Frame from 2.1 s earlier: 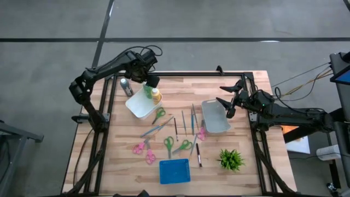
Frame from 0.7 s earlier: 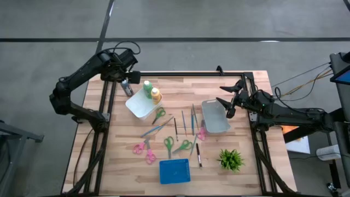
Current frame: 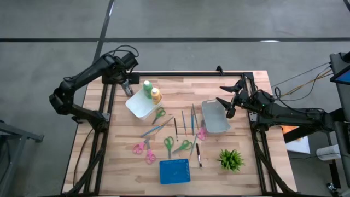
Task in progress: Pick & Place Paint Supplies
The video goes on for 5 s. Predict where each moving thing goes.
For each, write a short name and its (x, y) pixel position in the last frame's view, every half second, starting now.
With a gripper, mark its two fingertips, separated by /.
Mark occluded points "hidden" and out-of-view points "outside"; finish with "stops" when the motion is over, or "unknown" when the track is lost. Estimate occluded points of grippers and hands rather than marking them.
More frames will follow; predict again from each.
robot's left gripper: (120, 82)/(130, 82) (120, 82)/(130, 82) (119, 82)/(131, 83) (118, 84)/(131, 84) (119, 87)/(132, 86) (121, 86)/(131, 86) (124, 86)/(128, 86) (125, 87)/(128, 86) (124, 88)/(132, 87) (120, 90)/(132, 89) (116, 87)/(128, 85)

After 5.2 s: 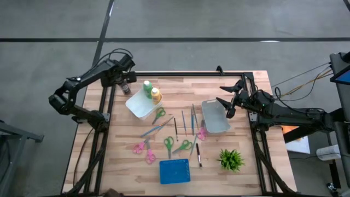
dark paint bottle: (124, 85) (124, 85) (124, 85) (124, 85) (124, 85) (125, 85) (127, 84) (131, 86) (137, 92) (138, 99) (139, 101)
robot's left gripper: (115, 84)/(127, 82) (116, 83)/(128, 81) (119, 83)/(126, 82) (119, 83)/(126, 82) (119, 83)/(126, 82) (119, 83)/(126, 82) (121, 78)/(128, 78) (124, 82)/(132, 81) (129, 90)/(137, 88) (131, 96)/(139, 95) (132, 99)/(139, 97)

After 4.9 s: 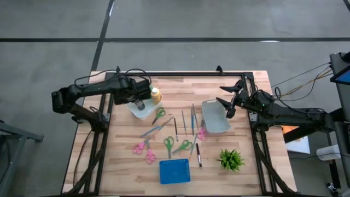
robot's left gripper: (132, 99)/(139, 97) (133, 98)/(141, 97) (131, 99)/(143, 97) (132, 98)/(143, 97) (134, 93)/(146, 92) (139, 100)/(150, 101) (144, 108)/(155, 111) (153, 120)/(163, 126) (156, 122)/(165, 129) (158, 122)/(167, 128) (158, 126)/(167, 132)

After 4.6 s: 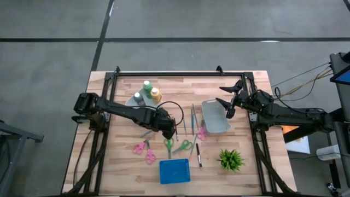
thin blue-grey paintbrush: (162, 127) (162, 127) (162, 127) (162, 127) (164, 128) (165, 128) (166, 128) (170, 124) (176, 116) (183, 109) (190, 103)
robot's left gripper: (158, 123)/(167, 130) (158, 126)/(167, 132) (160, 126)/(169, 133) (159, 126)/(168, 132) (159, 127)/(167, 133) (162, 129)/(165, 131) (163, 130)/(163, 130) (163, 129)/(163, 129) (169, 122)/(169, 122) (182, 110)/(182, 110) (191, 106)/(191, 106)

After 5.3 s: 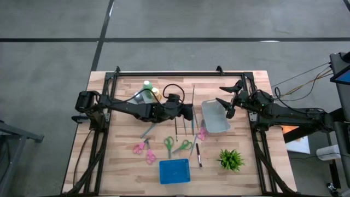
thin blue-grey paintbrush: (192, 101) (197, 102) (206, 102) (210, 108) (208, 113) (207, 114) (207, 115) (207, 116) (207, 116) (209, 117) (215, 119)
robot's left gripper: (193, 105)/(193, 105) (198, 105)/(198, 105) (209, 104)/(209, 104) (210, 110)/(210, 110) (207, 113)/(207, 113) (206, 115)/(206, 115) (210, 113)/(210, 113) (208, 117)/(208, 117) stops

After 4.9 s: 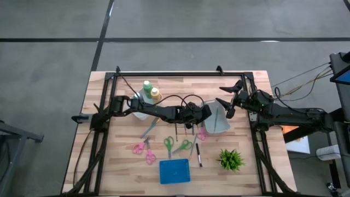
thin blue-grey paintbrush: (216, 119) (212, 119) stops
robot's left gripper: (207, 117)/(209, 116) (205, 113)/(207, 112) (197, 103)/(200, 104) (191, 104)/(193, 107) (168, 113)/(168, 116) (157, 110)/(157, 114) (158, 112)/(157, 116) (158, 113)/(157, 116) (157, 116)/(157, 119) stops

